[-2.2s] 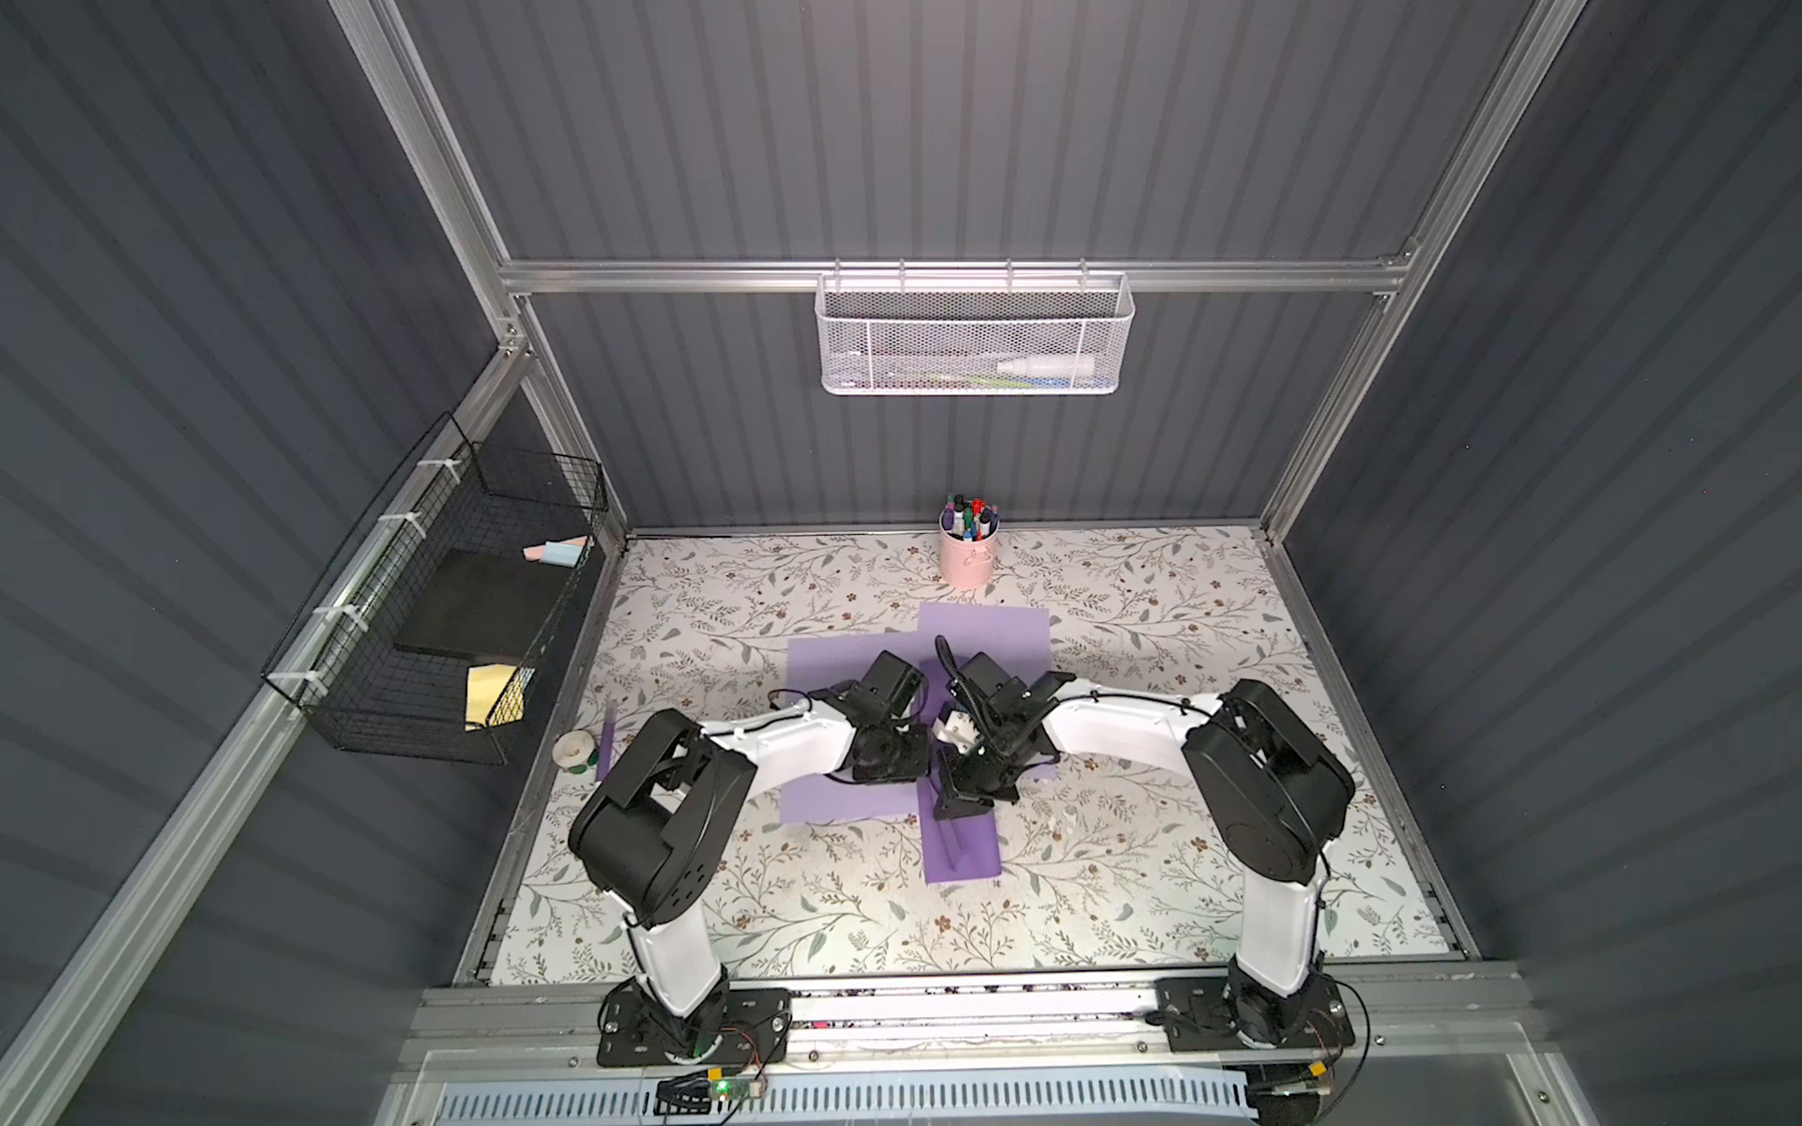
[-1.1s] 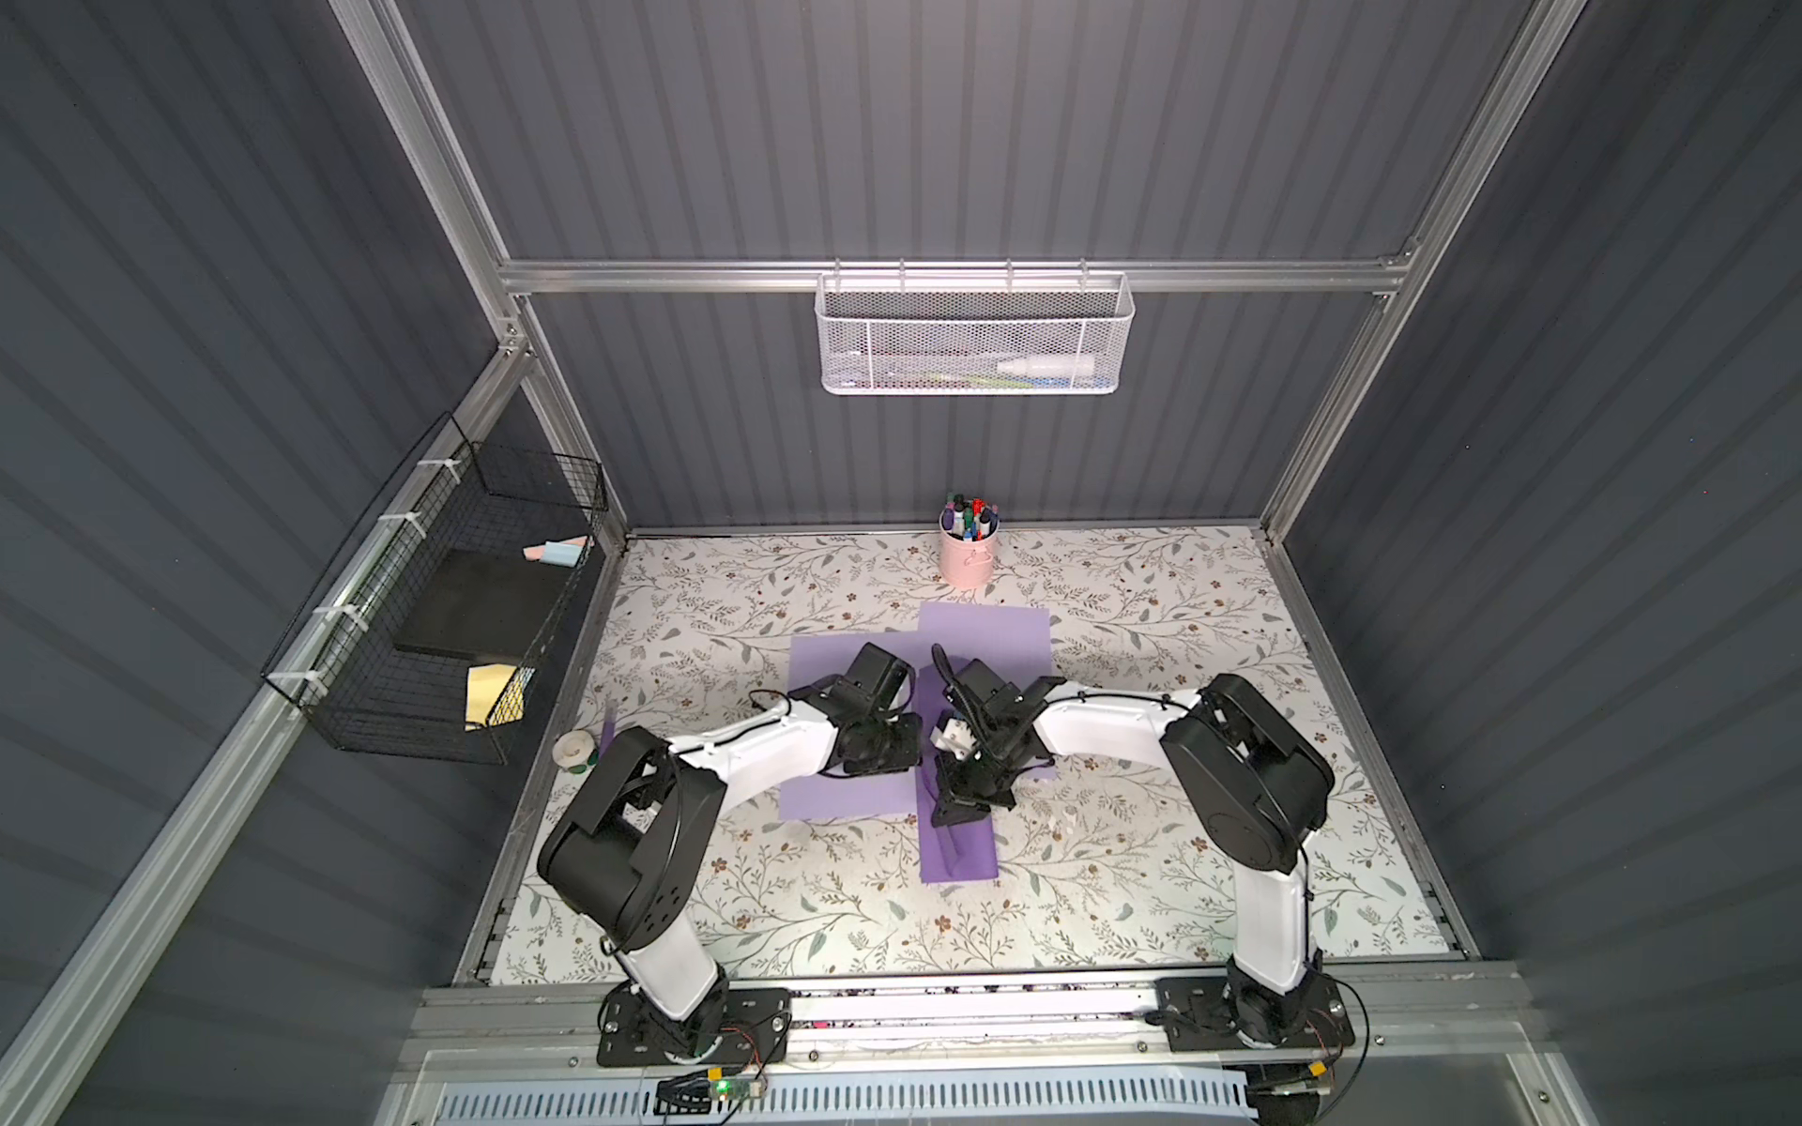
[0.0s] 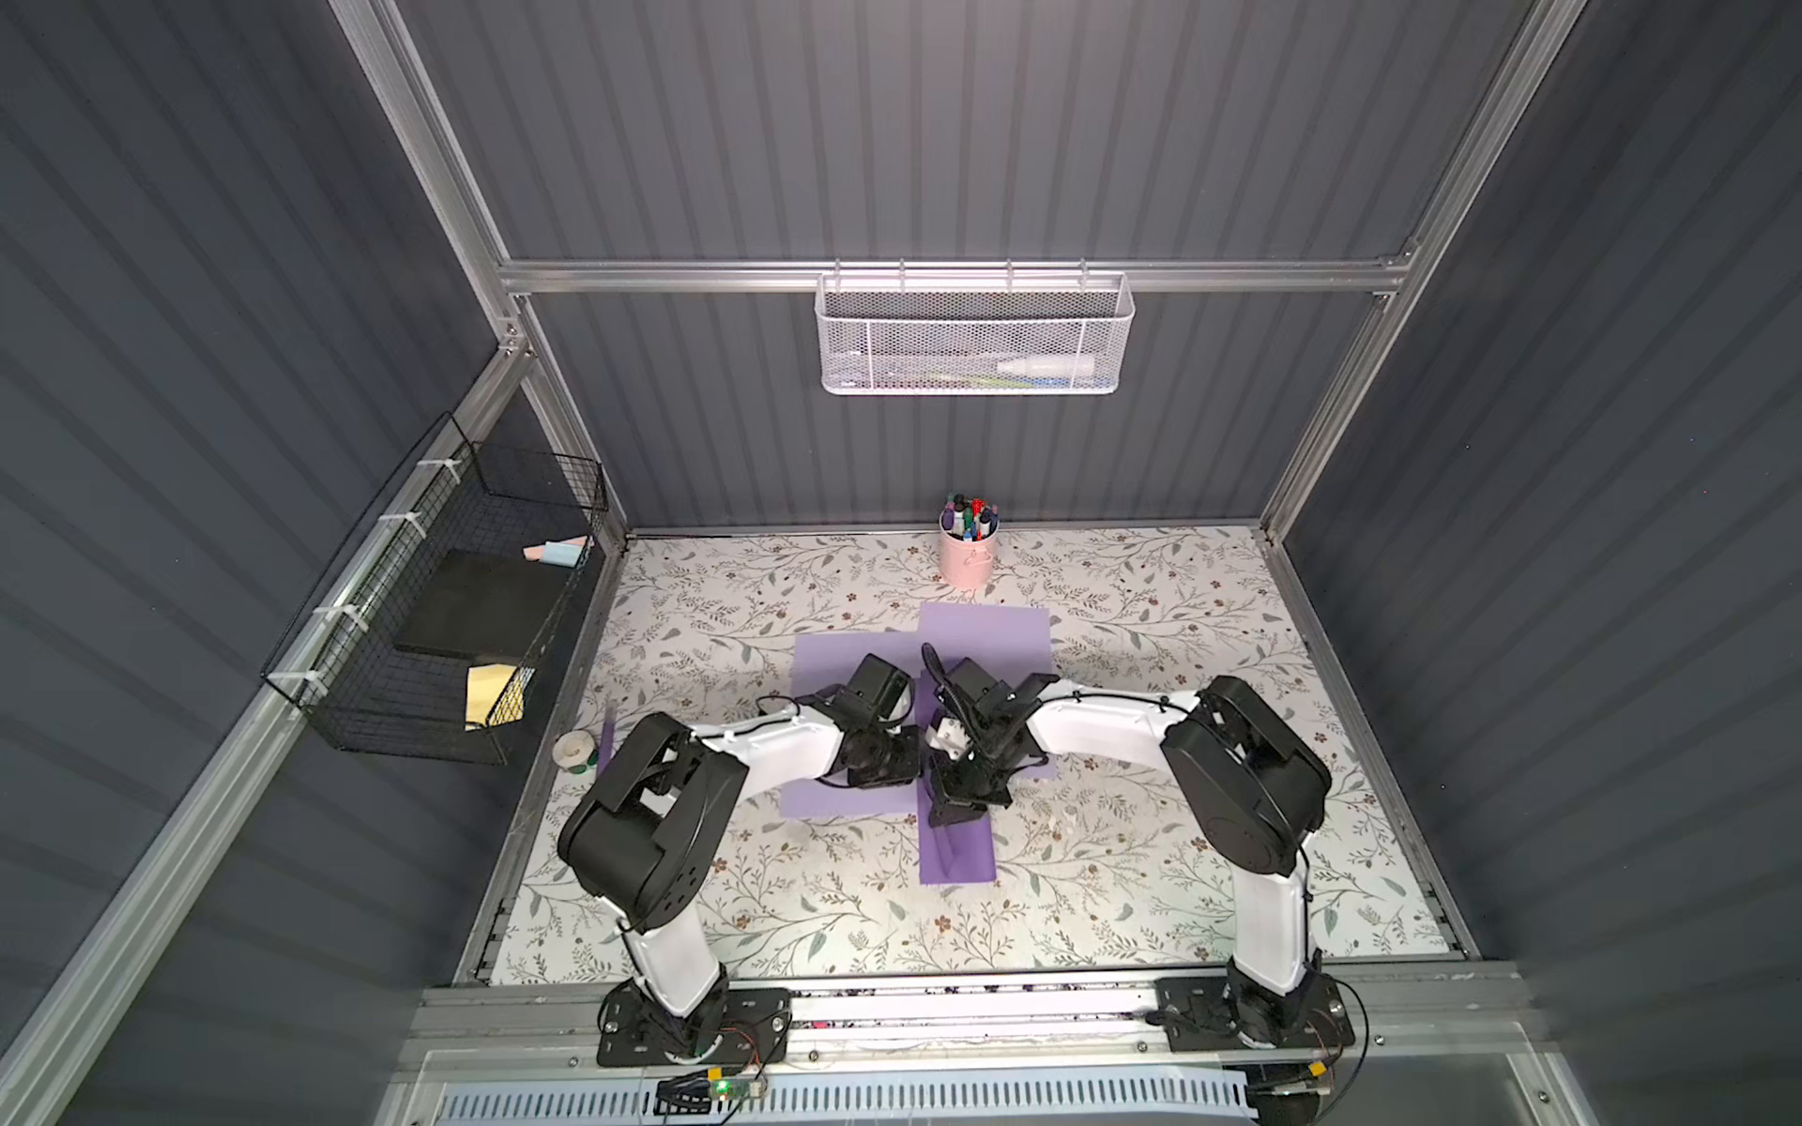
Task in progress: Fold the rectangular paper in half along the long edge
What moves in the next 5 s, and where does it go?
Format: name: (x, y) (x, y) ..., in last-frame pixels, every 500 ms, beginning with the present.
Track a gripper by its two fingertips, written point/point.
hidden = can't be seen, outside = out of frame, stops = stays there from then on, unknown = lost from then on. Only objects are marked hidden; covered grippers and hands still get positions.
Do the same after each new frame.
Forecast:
right gripper: (929, 819)/(940, 825) (926, 822)/(938, 828) (925, 822)/(936, 828) (924, 822)/(935, 828) (924, 822)/(935, 828) (921, 820)/(939, 828) (927, 798)/(954, 808) (942, 770)/(965, 779) (953, 762)/(972, 771) (979, 747)/(995, 755) (973, 732)/(987, 740)

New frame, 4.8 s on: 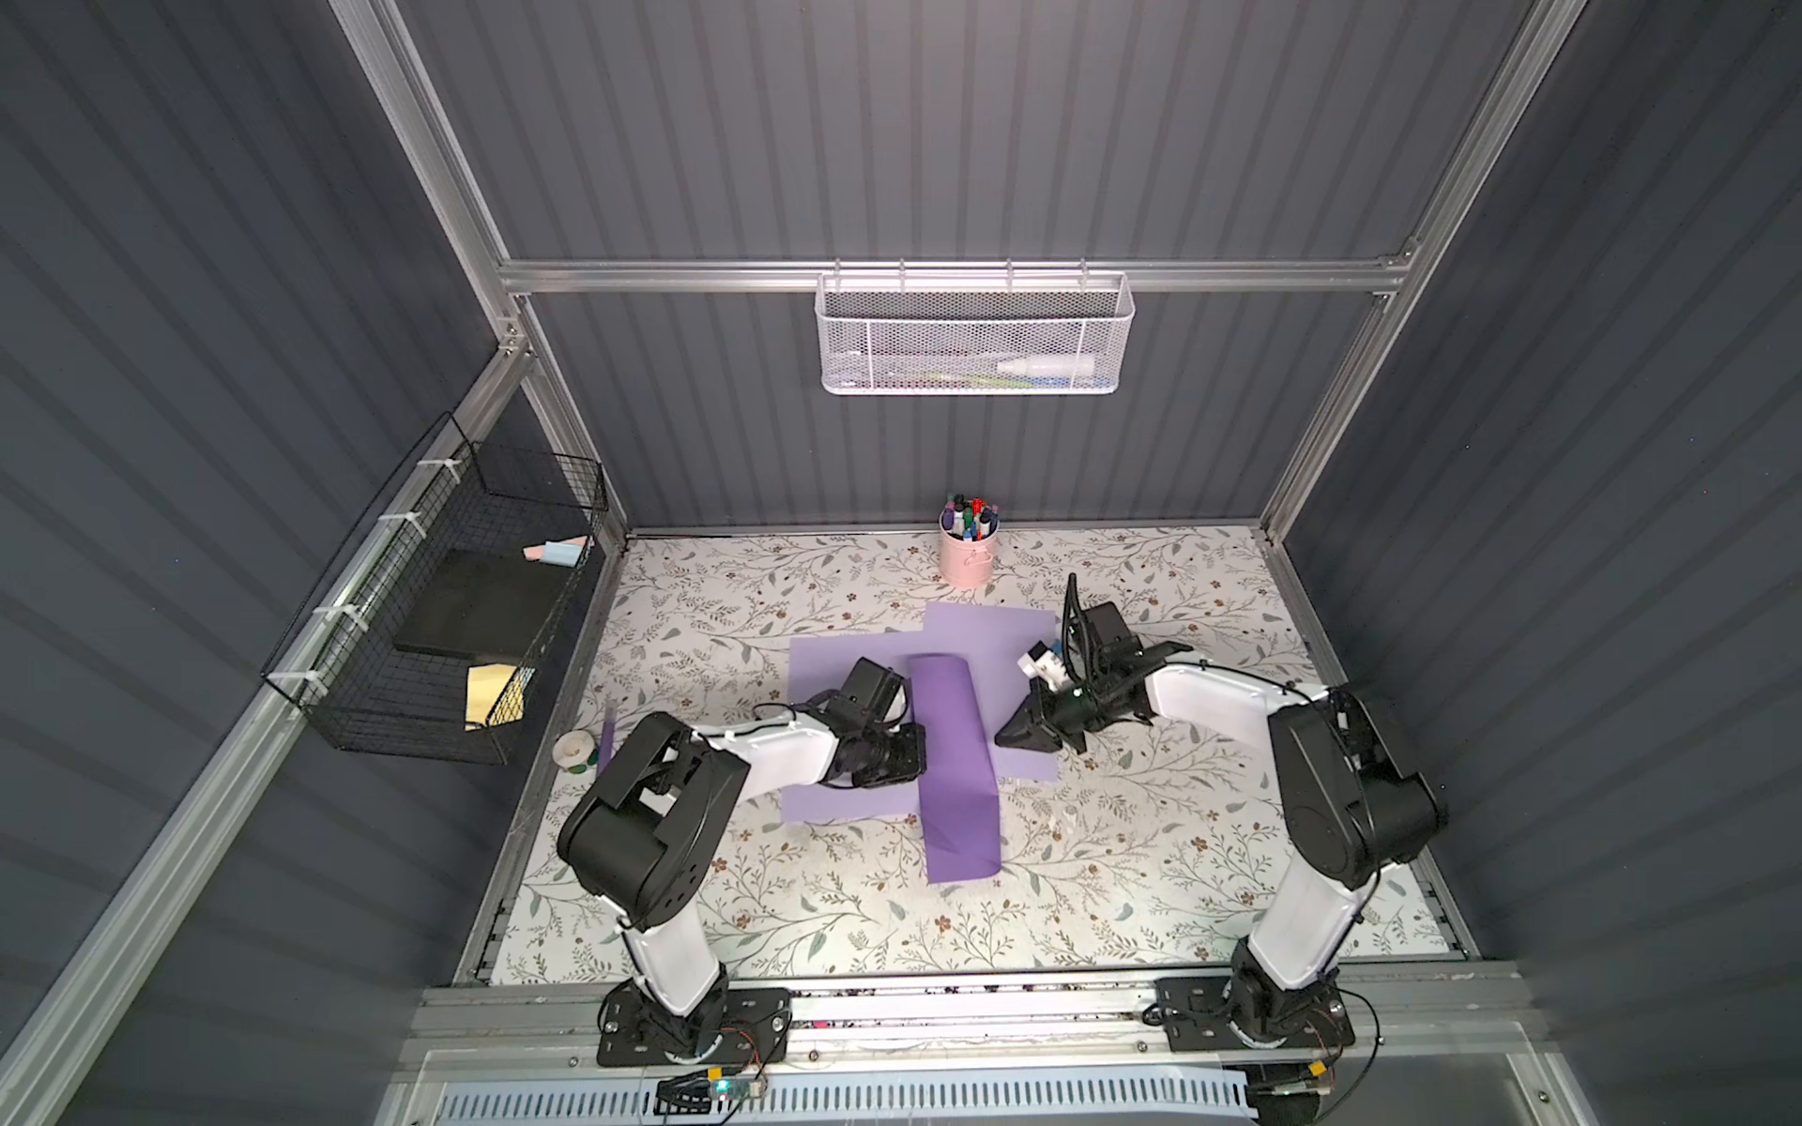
left gripper: (924, 771)/(924, 760) (925, 771)/(925, 760) (926, 771)/(926, 760) (926, 771)/(926, 760) (926, 771)/(926, 760) (926, 771)/(926, 760) (926, 771)/(926, 760) (932, 768)/(932, 757) (932, 690)/(932, 676) (926, 726)/(926, 715) (922, 736)/(922, 725)
right gripper: (994, 738)/(1008, 746) (979, 743)/(993, 751) (999, 751)/(1014, 762) (991, 722)/(1007, 737) (972, 705)/(995, 724) (962, 702)/(983, 719) (959, 705)/(975, 715) (955, 709)/(969, 715) (955, 718)/(969, 723) stops

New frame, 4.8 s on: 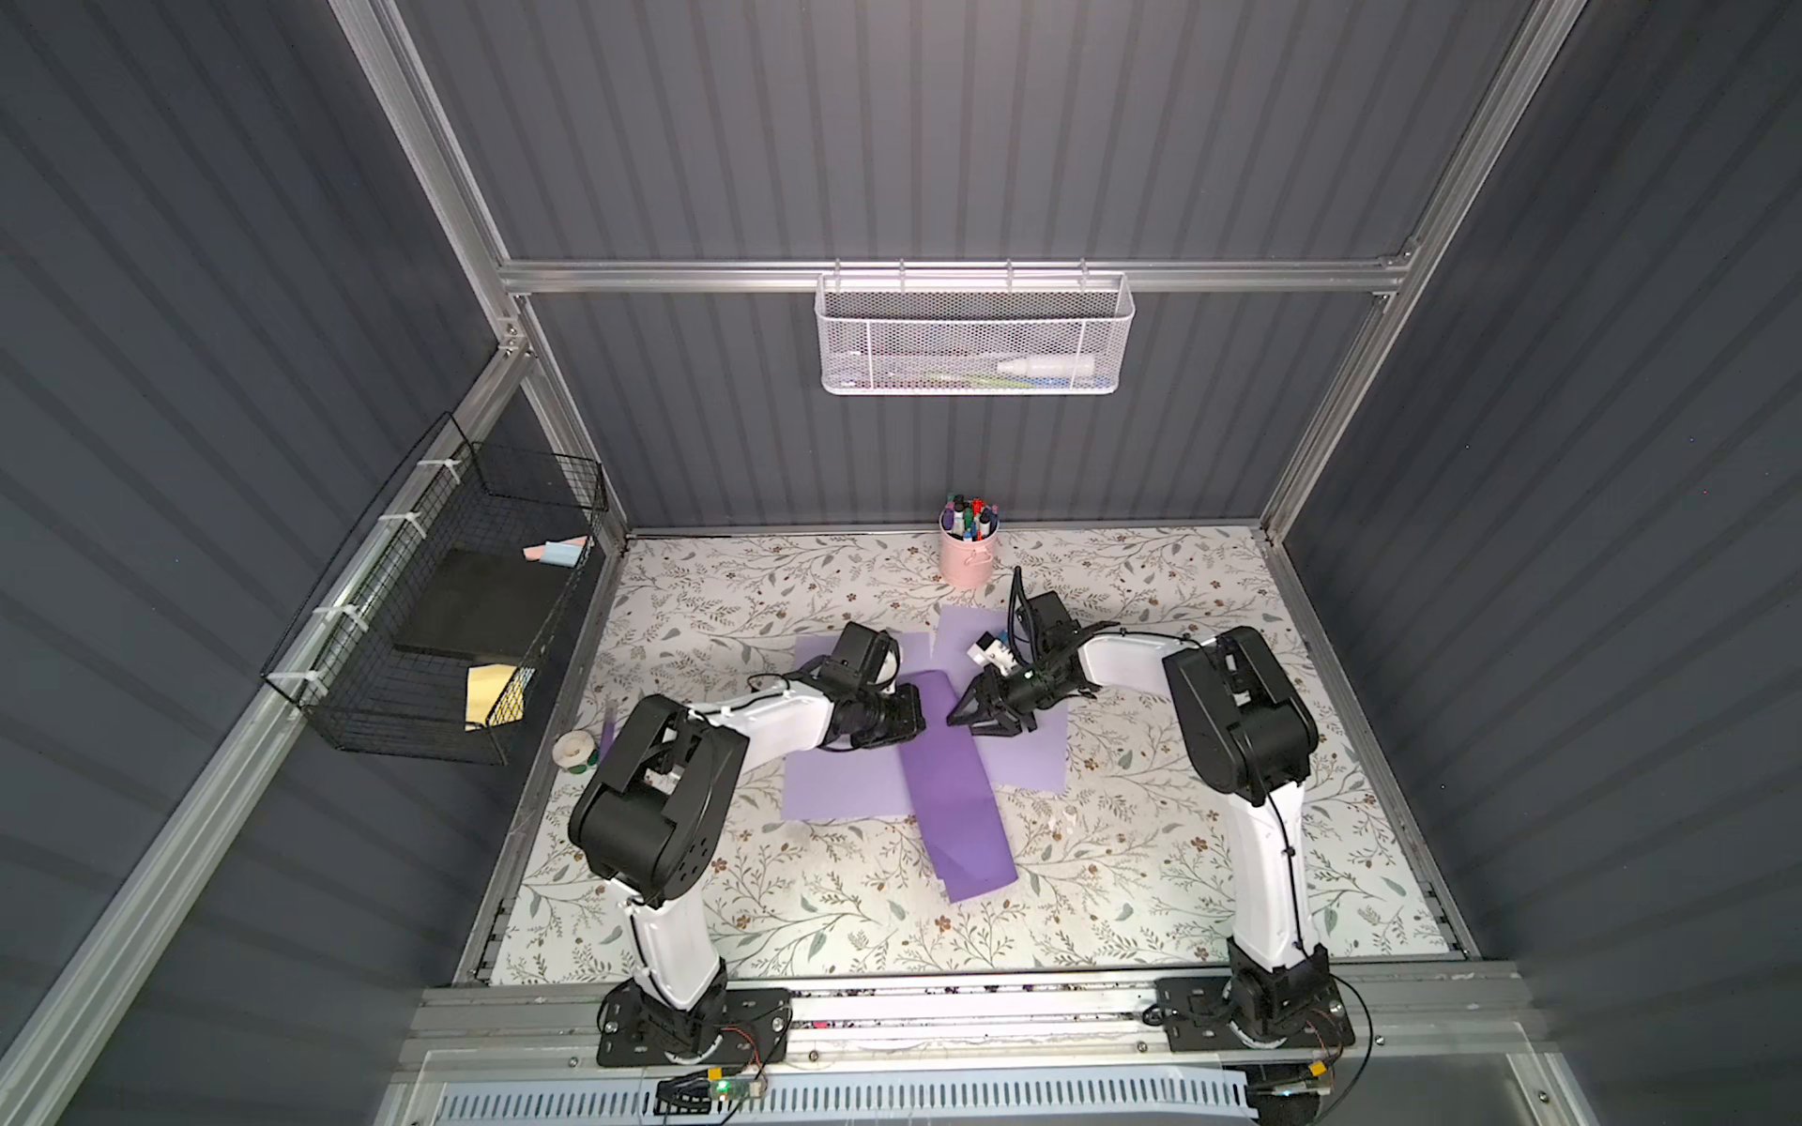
right gripper: (946, 721)/(974, 732) (949, 723)/(971, 732) (945, 723)/(971, 732) (941, 723)/(971, 738) (946, 742)/(970, 754) (950, 756)/(967, 763) (949, 738)/(967, 749) (949, 723)/(970, 740) (949, 712)/(974, 732) (939, 683)/(963, 698) (947, 691)/(963, 698)

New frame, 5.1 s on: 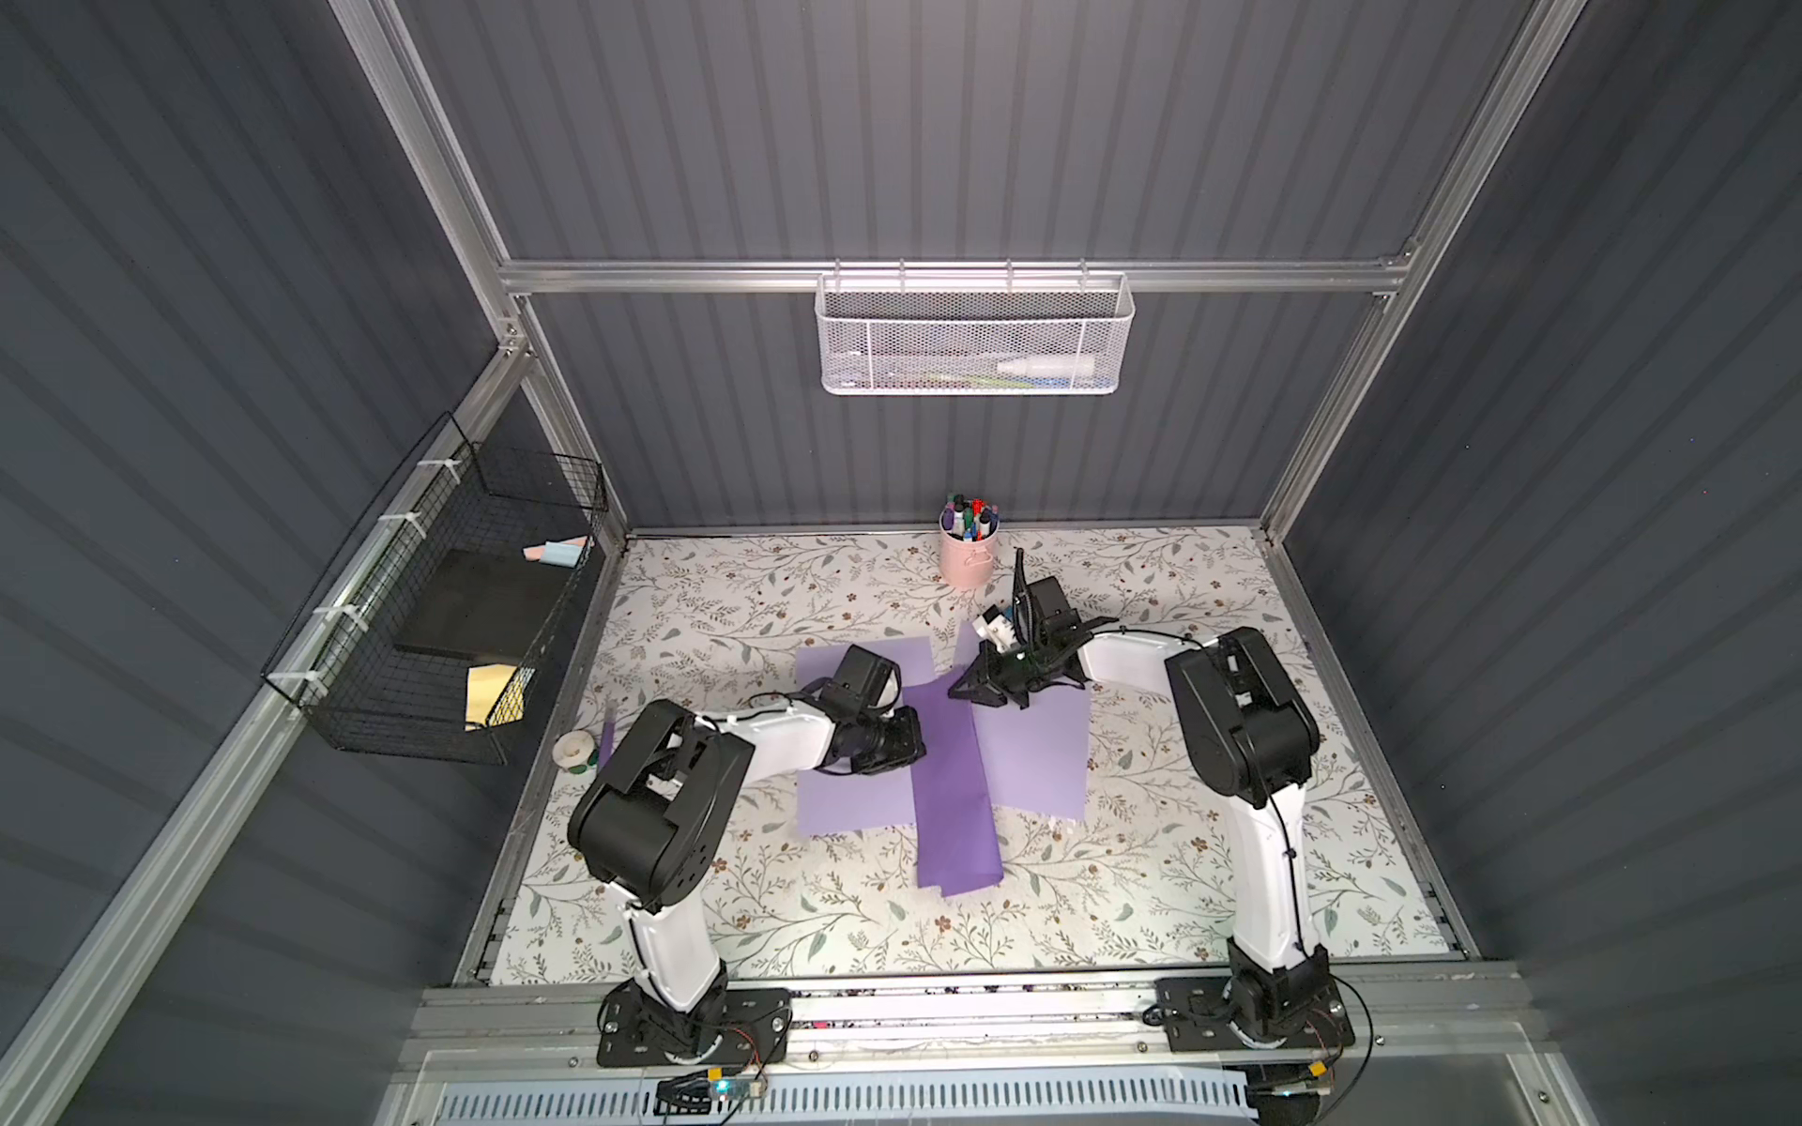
lavender paper sheet: (1022, 715) (1022, 715) (1022, 712) (1024, 715) (1027, 717) (1028, 718) (1028, 721) (1059, 752) (1059, 752) (1050, 729) (1050, 729)
right gripper: (949, 692)/(963, 698) (943, 690)/(971, 707) (943, 681)/(971, 698) (954, 712)/(976, 725) (964, 742)/(981, 752) (969, 754)/(983, 763) (969, 757)/(983, 763) (1022, 783)/(1033, 791) (974, 816)/(986, 825) (1050, 825)/(1064, 833) (997, 850)/(1011, 859)

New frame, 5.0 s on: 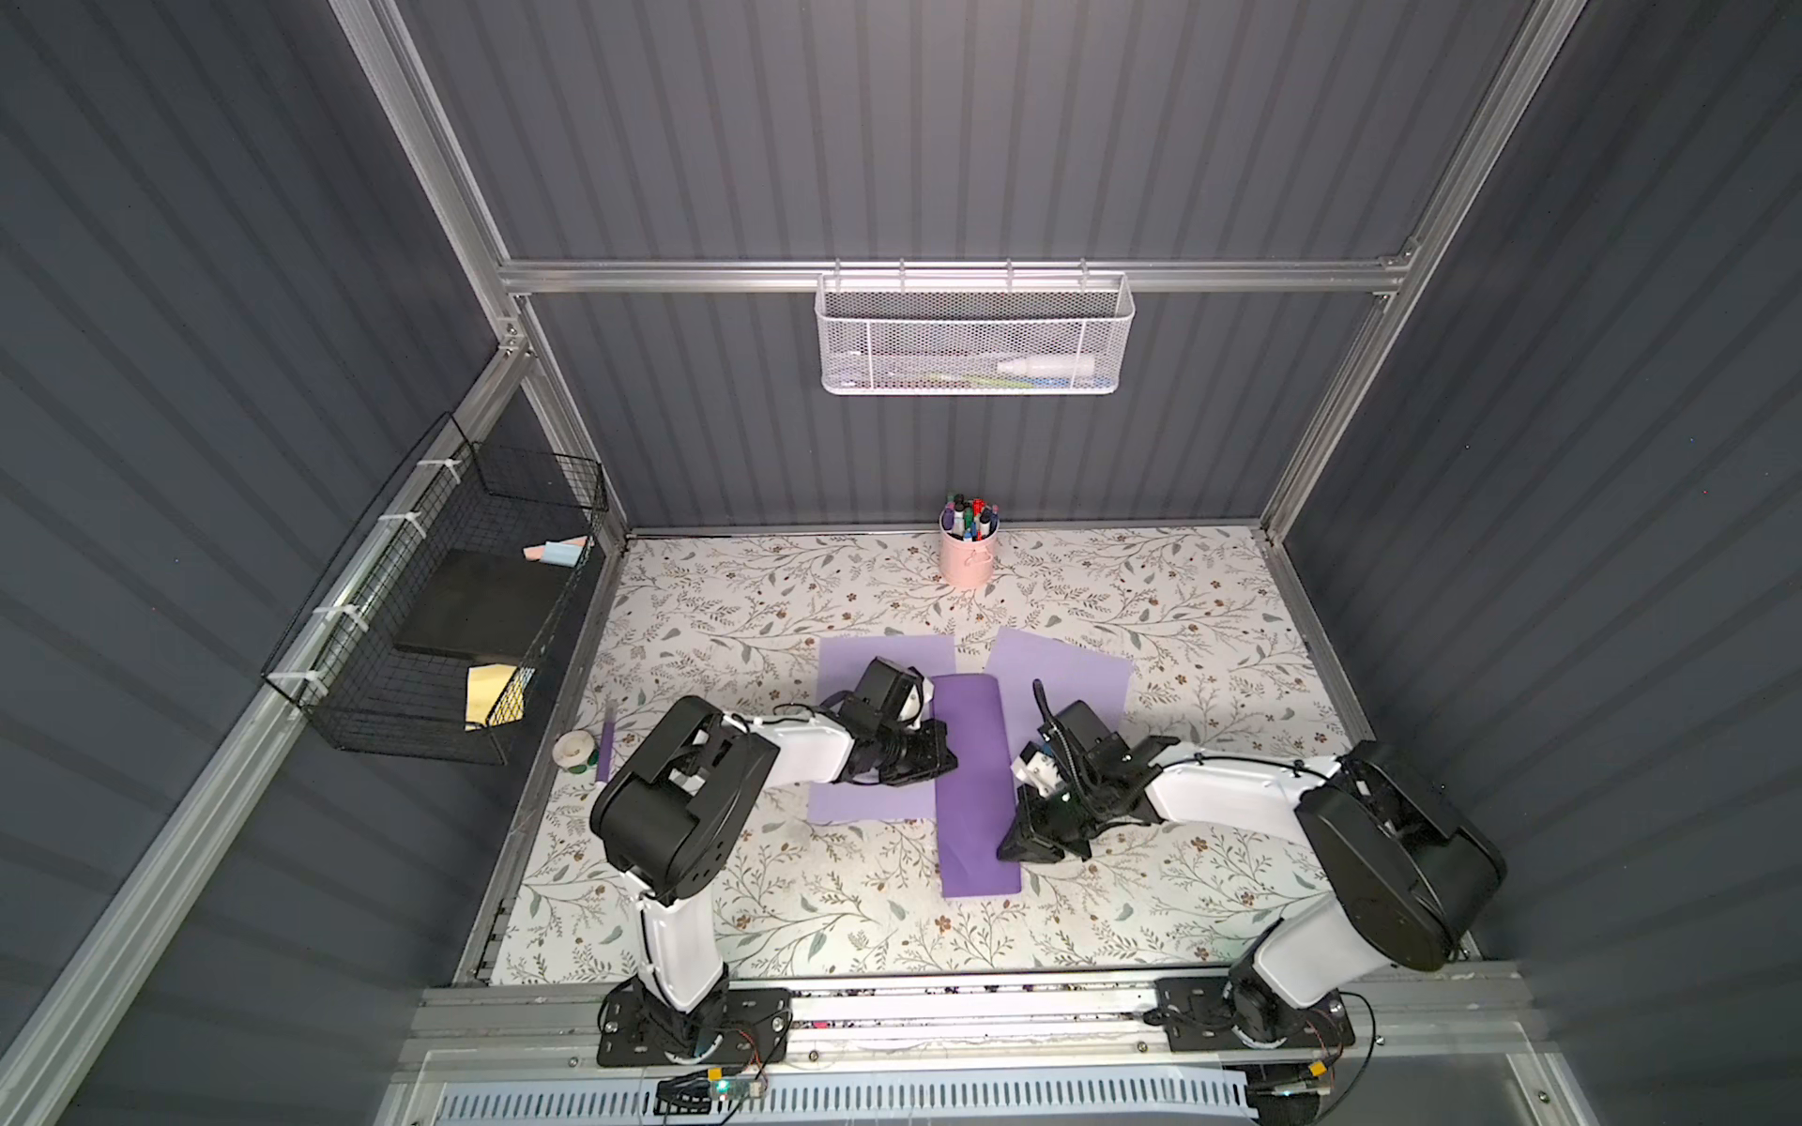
right gripper: (997, 850)/(1011, 859) (1048, 870)/(1062, 878) (1008, 830)/(1022, 839) (1032, 865)/(1046, 873) (1031, 862)/(1054, 876) (1014, 836)/(1050, 859) (1014, 836)/(1050, 859) (1010, 827)/(1022, 832) (1009, 821)/(1020, 827) (996, 797)/(1024, 811) (993, 779)/(1018, 792)

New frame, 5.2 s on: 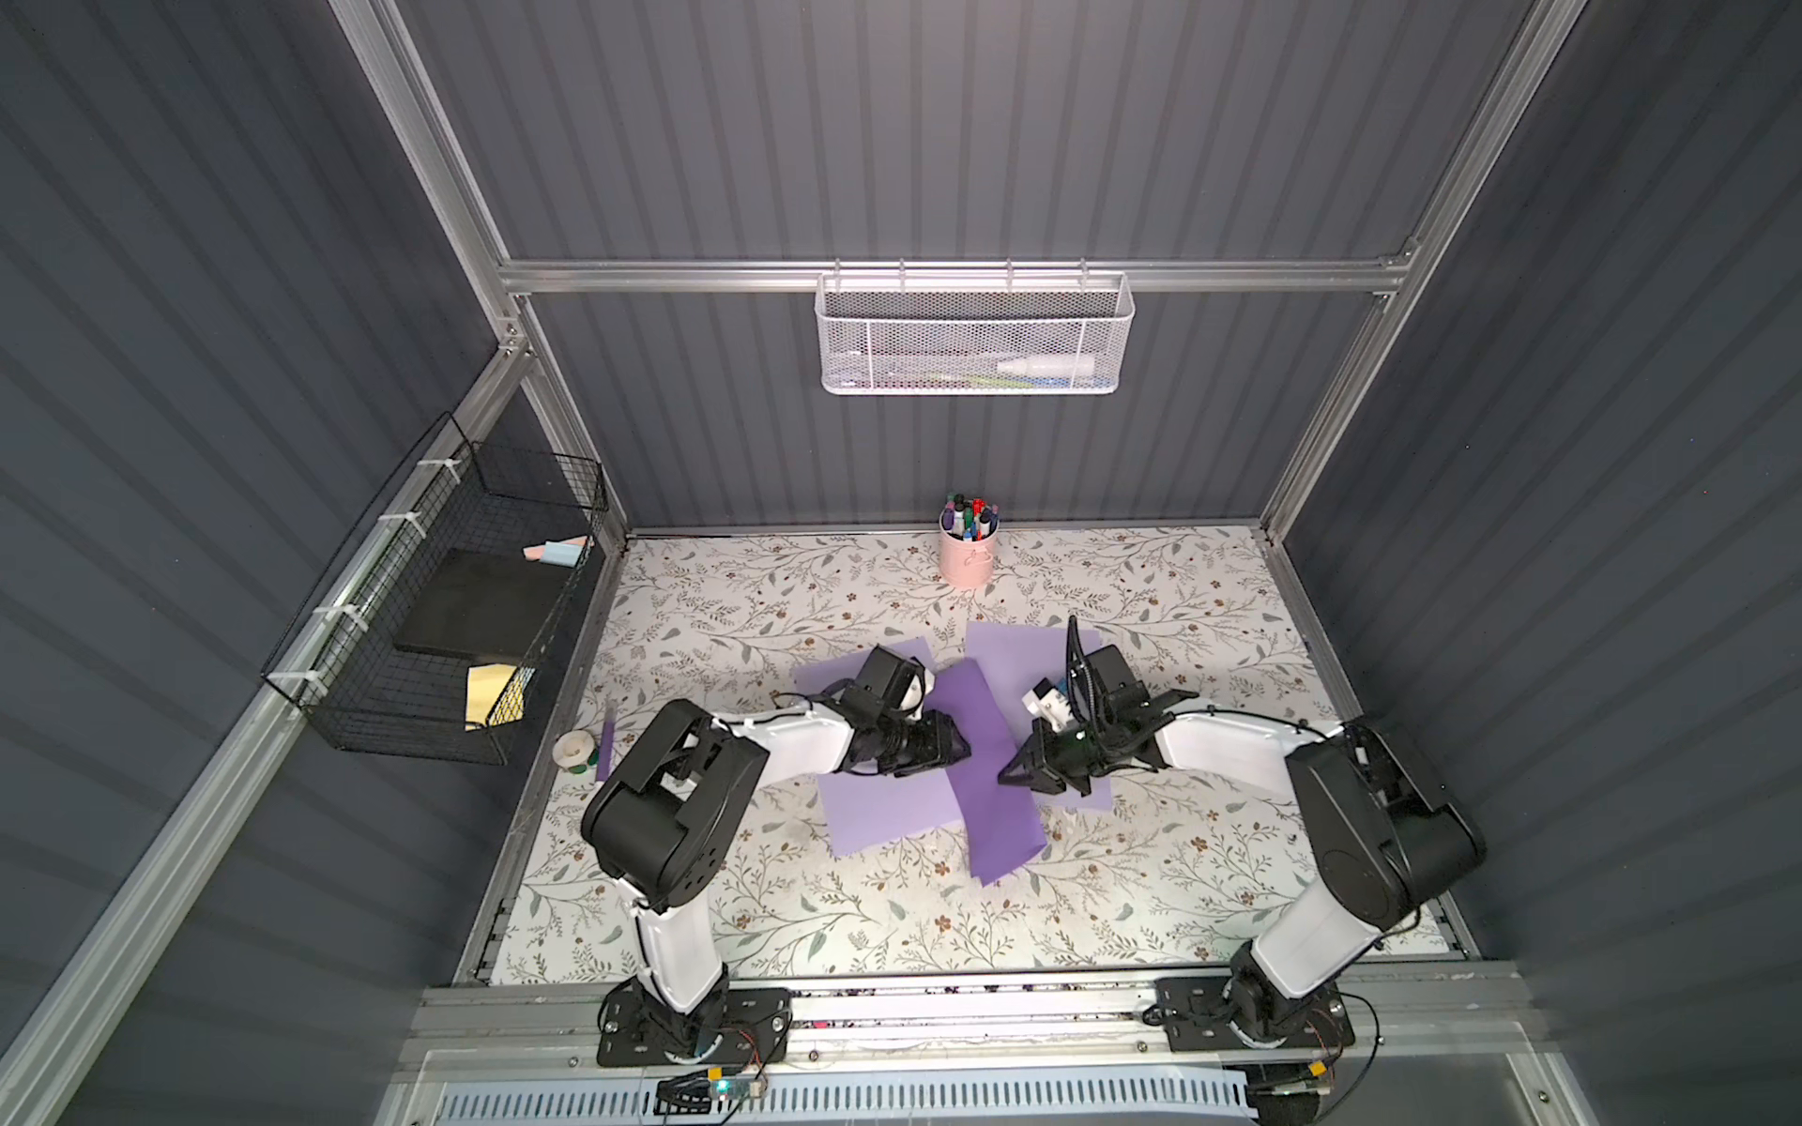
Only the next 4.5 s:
dark purple folded paper: (986, 768) (1137, 690) (1218, 708) (1237, 719) (1215, 725) stops
lavender paper sheet: (884, 743) (884, 740) (884, 740) (884, 740) (884, 740) (884, 740) (884, 740) (867, 739) (837, 737) (808, 735)
lavender paper sheet: (1036, 715) (1033, 715) (1033, 715) (1033, 715) (1033, 715) (1033, 715) (1033, 715) (1029, 723) (1021, 736) (1014, 749)
left gripper: (971, 754)/(966, 740) (957, 656)/(955, 619) (953, 686)/(952, 653) (952, 700)/(952, 670) (952, 703)/(952, 675) (939, 707)/(938, 683) (921, 714)/(919, 696) (894, 717)/(891, 701) (874, 700)/(869, 683) (853, 684)/(847, 664)
right gripper: (997, 777)/(1011, 785) (1149, 678)/(1160, 687) (1207, 688)/(1220, 687) (1198, 706)/(1216, 703) (1143, 728)/(1169, 729) (1092, 716)/(1120, 720) (1029, 722)/(1057, 732) (1013, 754)/(1042, 763) (1002, 795)/(1032, 801) (991, 836)/(1022, 839)

